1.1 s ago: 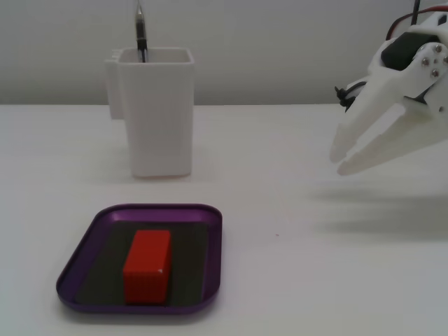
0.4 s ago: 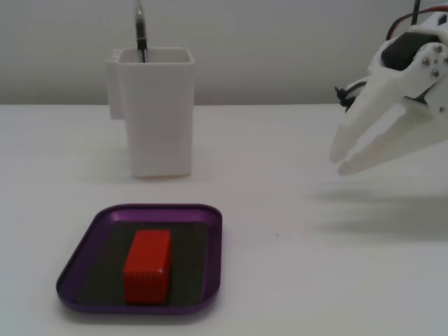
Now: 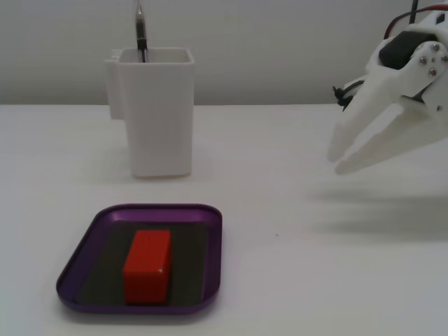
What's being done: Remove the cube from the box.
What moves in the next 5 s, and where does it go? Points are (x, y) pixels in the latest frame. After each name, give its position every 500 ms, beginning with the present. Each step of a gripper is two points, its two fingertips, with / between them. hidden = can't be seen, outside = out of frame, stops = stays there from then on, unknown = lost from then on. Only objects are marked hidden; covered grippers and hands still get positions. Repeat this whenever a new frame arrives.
red block: (148, 267) (148, 267) (148, 267) (148, 267) (145, 266) (137, 265) (134, 246) (163, 161) (192, 77) (241, 154) (291, 232)
white robot gripper: (331, 160)/(337, 171) (296, 138)/(326, 160) (260, 117)/(314, 148) (155, 187)/(226, 207) (99, 253)/(175, 267) (92, 269)/(162, 279) (106, 236)/(161, 246) (135, 161)/(186, 171) (164, 86)/(212, 97) (213, 157)/(261, 160) (262, 228)/(310, 224)

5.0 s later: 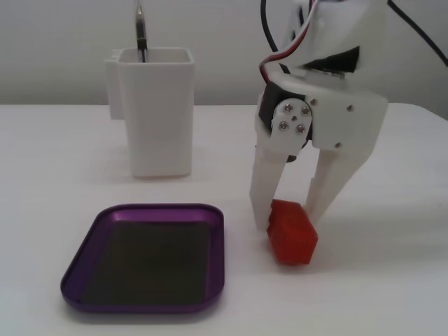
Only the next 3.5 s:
white robot gripper: (262, 228)/(310, 224) (264, 221)/(315, 218) (238, 150)/(309, 169) (298, 97)/(350, 146) (311, 114)/(357, 164) (319, 148)/(356, 187) (346, 174)/(354, 186) (346, 174)/(354, 186)

